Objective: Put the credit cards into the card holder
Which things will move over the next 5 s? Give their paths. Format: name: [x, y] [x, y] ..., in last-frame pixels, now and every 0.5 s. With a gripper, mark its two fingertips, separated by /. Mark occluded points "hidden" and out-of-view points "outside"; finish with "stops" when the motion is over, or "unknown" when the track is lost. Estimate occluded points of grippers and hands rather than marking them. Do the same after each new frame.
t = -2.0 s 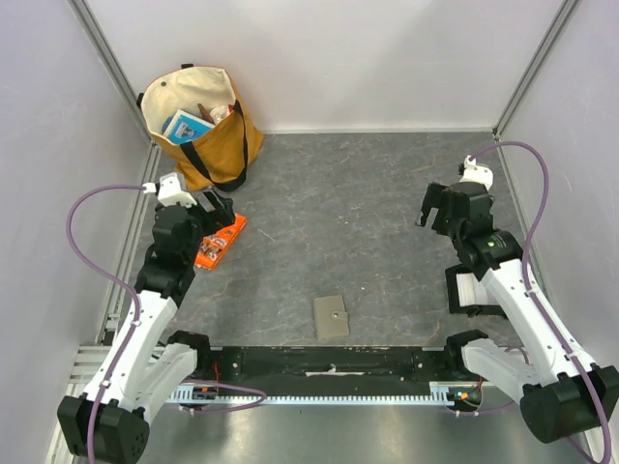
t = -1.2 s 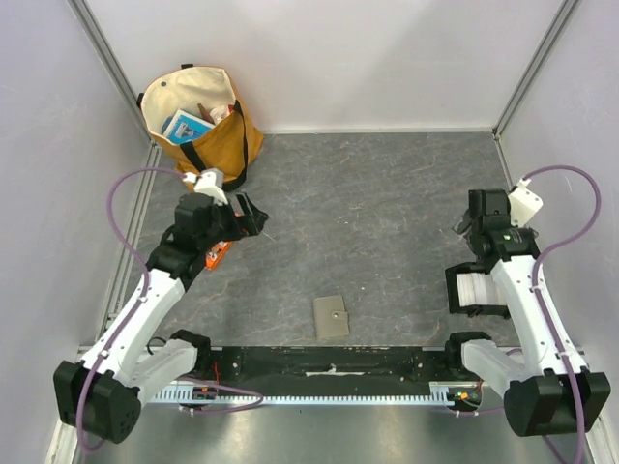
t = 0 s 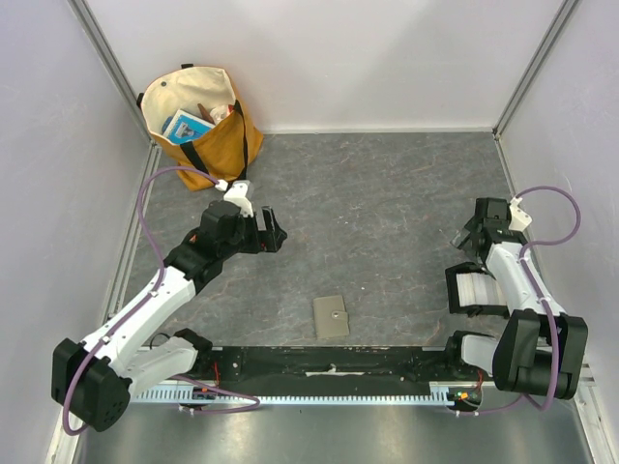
black box of cards: [479, 289] [476, 285] [454, 264] [425, 247] [408, 241] [403, 240] [394, 238] [388, 234] stops
robot's left gripper: [258, 233]/[285, 234] [261, 240]/[287, 241] [261, 243]/[288, 244] [262, 248]/[288, 248] [262, 252]/[288, 252] [264, 259]/[290, 259] [268, 271]/[293, 272] [269, 270]/[293, 271] [286, 294]/[305, 298] [307, 313]/[323, 316] [318, 301]/[325, 302]
robot's right gripper: [464, 249]/[490, 269] [454, 249]/[479, 266] [423, 236]/[446, 250] [375, 226]/[397, 239] [386, 204]/[415, 213] [415, 236]/[444, 247] [392, 244]/[418, 256] [377, 245]/[403, 255] [374, 283]/[393, 286] [349, 326]/[366, 324] [326, 332]/[337, 330]

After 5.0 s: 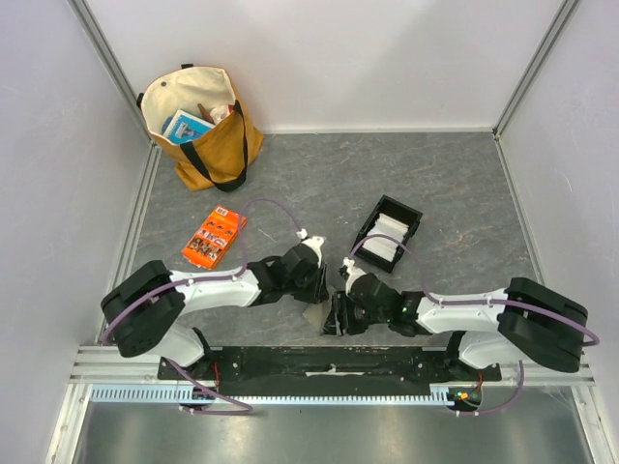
robot's left gripper: [321, 294]/[327, 296] [302, 284]/[318, 289] [301, 295]/[318, 301] [312, 298]/[324, 303] [320, 299]/[322, 300] [322, 299]/[323, 300] [322, 297]/[323, 297] [321, 293]/[323, 294] [322, 292]/[323, 292] [317, 290]/[318, 290] [304, 282]/[318, 283]
robot's right gripper: [321, 333]/[332, 331] [334, 310]/[347, 306] [337, 302]/[349, 297] [333, 305]/[342, 301] [333, 308]/[341, 305] [339, 311]/[344, 309] [334, 314]/[338, 312] [327, 316]/[327, 316] [328, 322]/[328, 322] [330, 332]/[336, 327] [345, 313]/[355, 311]

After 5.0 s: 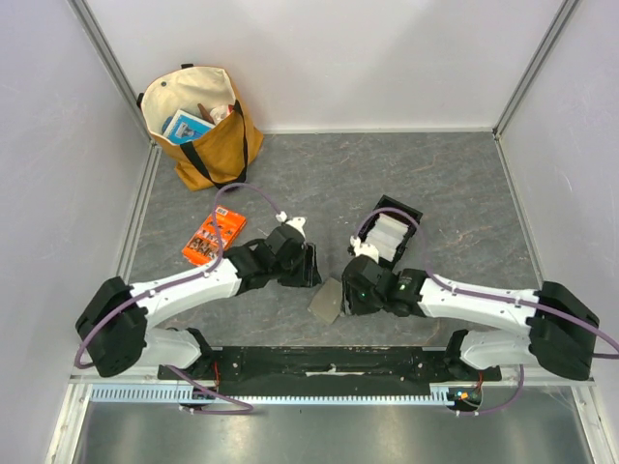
robot's left gripper: [304, 279]/[320, 280] [296, 279]/[313, 280] [298, 287]/[313, 289] [312, 294]/[319, 295] [318, 300]/[318, 300] [315, 298]/[315, 298] [295, 283]/[295, 283] [270, 277]/[278, 275] [276, 284]/[290, 282] [290, 278]/[303, 276] [297, 279]/[297, 279]
robot's right gripper: [342, 308]/[353, 306] [333, 305]/[336, 305] [344, 311]/[348, 311] [347, 302]/[353, 303] [341, 300]/[347, 301] [327, 291]/[331, 291] [307, 290]/[316, 291] [294, 294]/[309, 294] [293, 298]/[311, 297] [294, 302]/[312, 299] [303, 291]/[318, 289]

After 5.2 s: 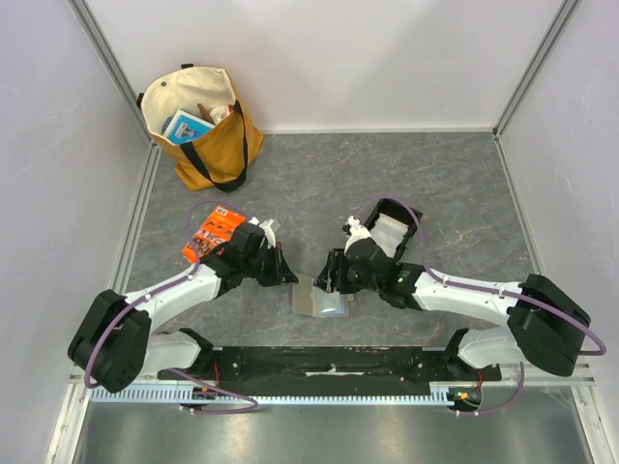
robot's left gripper: [297, 280]/[297, 280] [296, 281]/[296, 281] [295, 280]/[295, 280] [294, 280]/[294, 280] [293, 280]/[293, 280] [284, 272]/[296, 271] [285, 267]/[298, 266] stops
robot's right gripper: [315, 283]/[328, 282] [331, 296]/[344, 296] [331, 299]/[338, 299] [319, 296]/[327, 295] [323, 290]/[340, 289] [345, 249]/[366, 250] [378, 228]/[398, 228] [392, 215]/[413, 214] [393, 234]/[414, 234] [392, 222]/[414, 219] [389, 226]/[412, 222]

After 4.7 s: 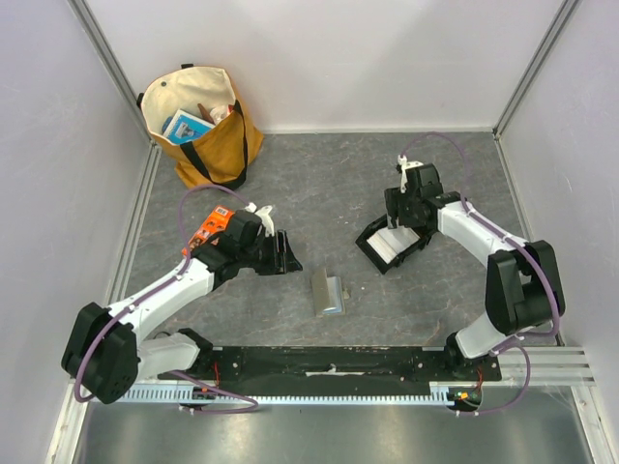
gold credit card: hidden hidden hidden hidden hidden [412, 225] [412, 227] [412, 227] [411, 229] [405, 224] [382, 245]
robot's right gripper: [391, 223]/[414, 219] [388, 226]/[411, 223] [393, 225]/[407, 223] [398, 224]/[405, 223] [402, 222]/[404, 222] [410, 218]/[411, 218] [407, 223]/[412, 222] [409, 223]/[415, 222] [415, 229]/[415, 229] [414, 203]/[414, 203] [380, 248]/[380, 248]

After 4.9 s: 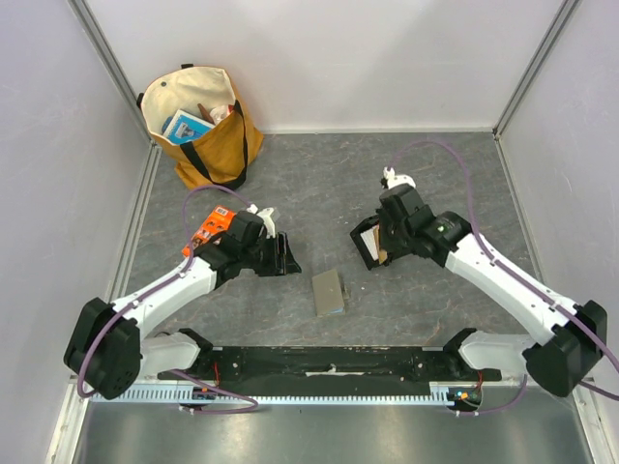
gold credit card: [382, 245] hidden hidden hidden [348, 291] [344, 288] [333, 283] [315, 291] [312, 295] stops
robot's left gripper: [287, 270]/[300, 270] [285, 269]/[298, 268] [284, 271]/[297, 270] [284, 271]/[297, 270] [285, 274]/[295, 273] [288, 276]/[288, 276] [282, 276]/[290, 276] [278, 276]/[294, 273] [279, 293]/[294, 290] [286, 290]/[300, 286] [288, 292]/[304, 286]
robot's right gripper: [382, 240]/[382, 240] [371, 296]/[371, 296] [367, 296]/[367, 296] [368, 297]/[368, 297] [352, 282]/[352, 282] [347, 284]/[347, 284] [332, 283]/[332, 283] [314, 289]/[314, 289] [312, 293]/[312, 293] stops

